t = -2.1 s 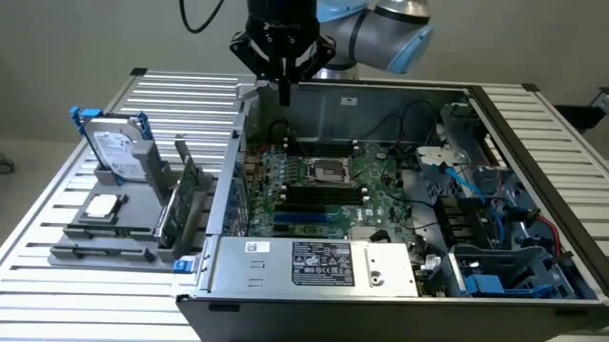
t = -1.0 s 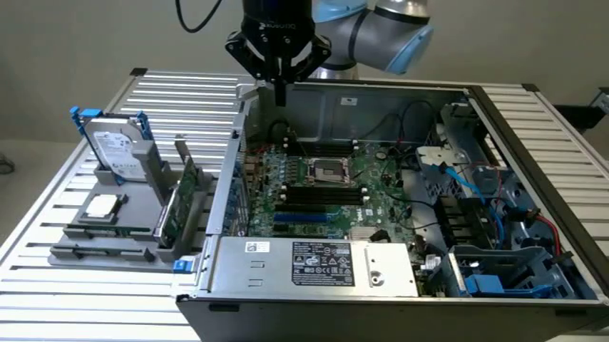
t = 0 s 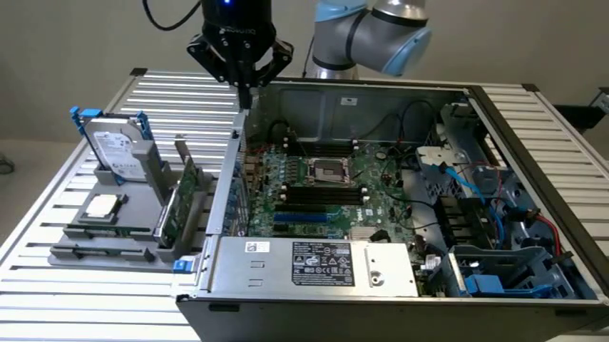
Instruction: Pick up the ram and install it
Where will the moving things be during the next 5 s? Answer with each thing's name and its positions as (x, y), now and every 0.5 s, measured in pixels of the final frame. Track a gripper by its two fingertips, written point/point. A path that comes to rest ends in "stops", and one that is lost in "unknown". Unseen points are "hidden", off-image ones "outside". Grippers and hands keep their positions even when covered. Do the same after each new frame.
gripper: (247, 104)/(246, 104) (231, 108)/(231, 108) (216, 113)/(215, 113) (200, 116)/(200, 116) (184, 118)/(183, 118) (167, 120)/(166, 120) (149, 123)/(149, 123) (134, 128)/(134, 128) (123, 134)/(122, 134) (111, 142)/(110, 142) (98, 150)/(98, 150)

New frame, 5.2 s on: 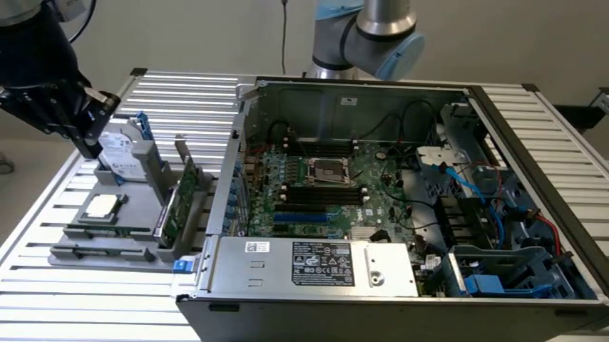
gripper: (94, 154)/(93, 153) (84, 163)/(83, 163) (79, 166)/(79, 166) (79, 166)/(79, 166) (79, 166)/(79, 166) (79, 166)/(79, 166) (79, 167)/(79, 167) stops

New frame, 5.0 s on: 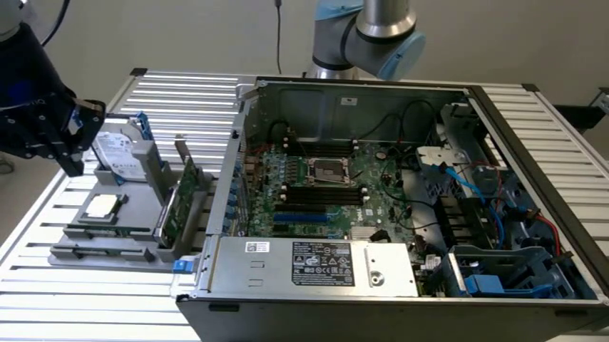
gripper: (77, 170)/(77, 171) (77, 172)/(77, 172) (77, 174)/(77, 174) (77, 175)/(77, 175) (77, 177)/(77, 177) (78, 179)/(77, 179) (78, 181)/(78, 181) (78, 183)/(78, 183) (79, 185)/(78, 185) (80, 187)/(80, 187) (82, 190)/(82, 191)

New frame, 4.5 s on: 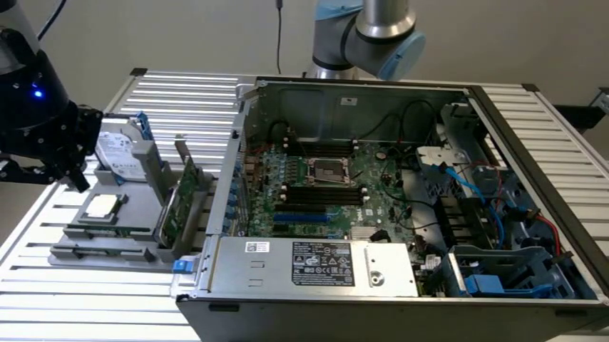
gripper: (80, 187)/(80, 187) (82, 190)/(82, 191) (84, 194)/(84, 194) (86, 196)/(86, 197) (88, 196)/(88, 196) (87, 195)/(86, 195) (87, 194)/(86, 196) (89, 192)/(82, 205) (88, 203)/(80, 216) (86, 216)/(78, 230) (87, 223)/(80, 237)

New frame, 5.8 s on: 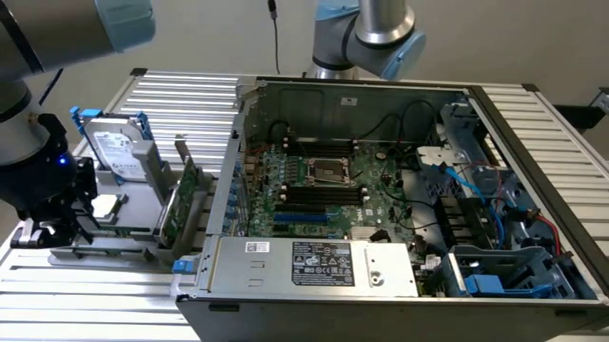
gripper: (91, 230)/(84, 243) (93, 233)/(87, 246) (96, 235)/(91, 249) (99, 238)/(94, 251) (102, 240)/(97, 253) (104, 243)/(100, 256) (107, 246)/(103, 259) stops

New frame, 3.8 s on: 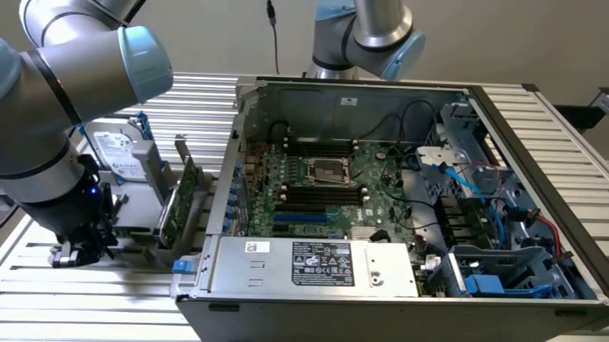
green RAM stick: (102, 252) (102, 252) (102, 252) (102, 252) (102, 252) (102, 251) (102, 251) (101, 249) (96, 241) (91, 234) (87, 226)
gripper: (109, 247)/(105, 259) (108, 247)/(104, 259) (108, 247)/(104, 259) (107, 249)/(104, 257) (106, 252)/(105, 254) (106, 252)/(105, 254) (106, 252)/(105, 254) (105, 251)/(105, 253) (100, 244)/(99, 246) (94, 236)/(93, 238) (87, 227)/(86, 230)

